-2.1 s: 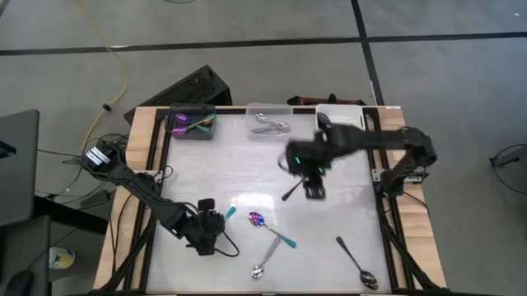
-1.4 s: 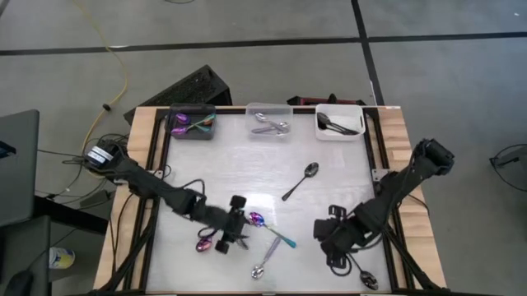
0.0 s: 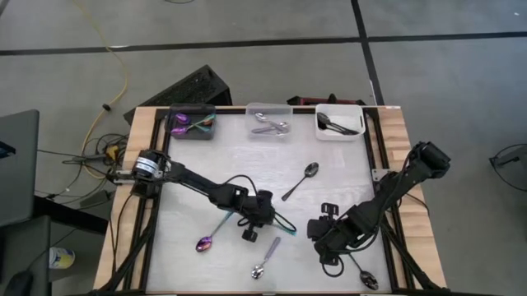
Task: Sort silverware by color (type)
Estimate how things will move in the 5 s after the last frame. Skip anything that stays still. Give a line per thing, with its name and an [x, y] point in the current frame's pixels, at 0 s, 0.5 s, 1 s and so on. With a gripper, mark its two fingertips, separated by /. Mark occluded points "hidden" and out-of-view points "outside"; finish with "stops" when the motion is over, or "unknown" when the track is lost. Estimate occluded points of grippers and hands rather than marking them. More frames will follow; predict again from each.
iridescent spoon: [270, 229] [236, 180] [201, 131] [195, 121] stops
robot's left gripper: [268, 223]/[268, 223] [243, 174]/[243, 174] [199, 129]/[199, 129] [194, 117]/[194, 117] [192, 117]/[193, 118] [190, 115]/[193, 120] [214, 139]/[216, 144] [227, 180]/[228, 186] [246, 210]/[244, 216] [254, 214]/[252, 221] [253, 214]/[251, 221]
robot's right gripper: [317, 243]/[317, 232] [313, 241]/[313, 230] [311, 241]/[311, 230] [311, 242]/[311, 230] [311, 241]/[311, 230] [311, 241]/[311, 230] [307, 233]/[307, 222] [296, 221]/[297, 210] [330, 241]/[333, 231] [353, 269]/[360, 261] [354, 270]/[360, 263]

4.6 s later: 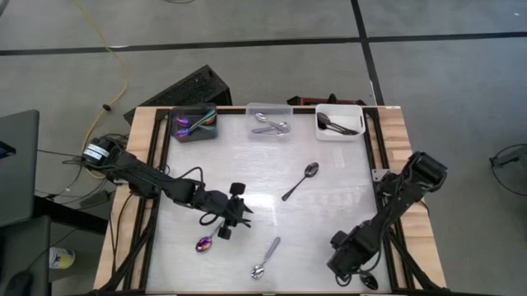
black spoon: [358, 265] [352, 253] [347, 241] [343, 207] [341, 157] [339, 117] [338, 119] stops
robot's left gripper: [253, 214]/[252, 221] [253, 214]/[252, 220] [253, 213]/[252, 219] [253, 213]/[252, 220] [252, 212]/[250, 218] [251, 203]/[250, 209] [248, 199]/[246, 206] [245, 199]/[243, 205] [238, 207]/[237, 213] [221, 212]/[220, 218] [221, 217]/[220, 224]
robot's right gripper: [353, 269]/[360, 262] [355, 271]/[360, 265] [351, 257]/[352, 257] [327, 177]/[327, 176] [337, 120]/[337, 119] [345, 118]/[345, 117] [346, 121]/[347, 115] [339, 129]/[342, 119] [305, 182]/[303, 172] [274, 232]/[268, 222] [266, 268]/[259, 258]

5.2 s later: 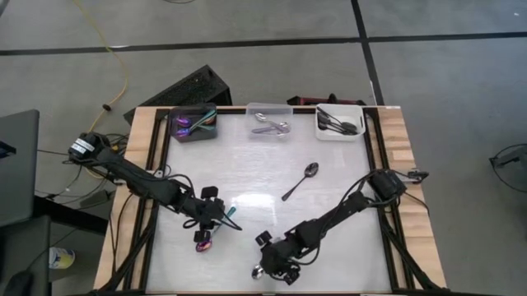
silver spoon with lavender handle: [265, 259] [264, 259] [268, 216] [265, 142] [272, 119] stops
black spoon: [301, 180] [301, 180] [301, 180] [301, 180] [301, 180] [301, 180] [301, 180] [301, 180] [300, 180] [300, 179] [311, 157]
robot's left gripper: [222, 218]/[221, 224] [223, 218]/[222, 225] [224, 216]/[223, 222] [226, 213]/[225, 219] [228, 208]/[227, 215] [229, 204]/[228, 211] stops
robot's right gripper: [266, 272]/[260, 262] [267, 264]/[264, 260] [266, 232]/[265, 231] [257, 138]/[257, 137] [266, 115]/[266, 115] [264, 115]/[265, 113] [278, 128]/[280, 121] [297, 177]/[295, 169] [298, 183]/[295, 176] [303, 185]/[300, 180] [308, 175]/[308, 175]

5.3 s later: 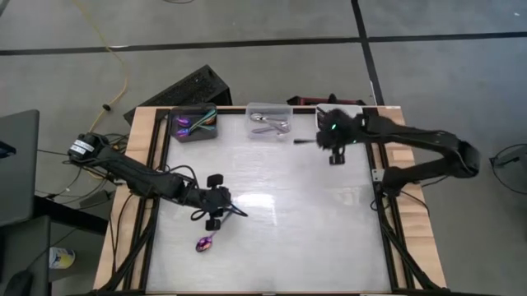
iridescent spoon: [215, 231] [215, 231] [215, 231] [215, 231] [215, 231] [215, 231] [214, 229] [222, 207] [215, 154] [194, 121] [195, 120]
black spoon: [319, 141] [338, 120] stops
robot's left gripper: [232, 203]/[232, 209] [233, 203]/[232, 210] [232, 205]/[231, 212] [232, 206]/[231, 212] [223, 217]/[224, 222] [216, 227]/[218, 232] [215, 226]/[216, 229] [226, 215]/[226, 215] [217, 156]/[217, 156] [193, 120]/[193, 120] [194, 117]/[194, 117]
robot's right gripper: [319, 144]/[319, 143] [335, 119]/[335, 118] [340, 115]/[341, 113] [336, 116]/[337, 114] [322, 156]/[323, 155] [313, 191]/[314, 189] [312, 201]/[313, 198] [301, 214]/[301, 211] [298, 211]/[298, 208] [295, 206]/[296, 203] [297, 213]/[297, 210]

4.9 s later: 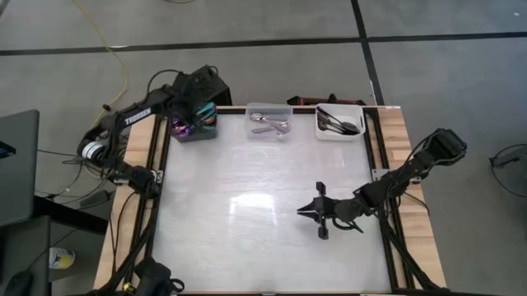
robot's left gripper: [194, 117]/[194, 117] [191, 115]/[194, 118] [211, 122]/[213, 126] [219, 160]/[219, 166] [208, 163]/[208, 169] [203, 160]/[203, 165] [205, 162]/[205, 167] [208, 168]/[208, 173] stops
robot's right gripper: [297, 213]/[297, 210] [297, 213]/[297, 210] [294, 201]/[294, 200] [321, 168]/[321, 167] [323, 168]/[323, 168] [332, 162]/[332, 162] [329, 167]/[329, 167] [329, 163]/[329, 162] stops

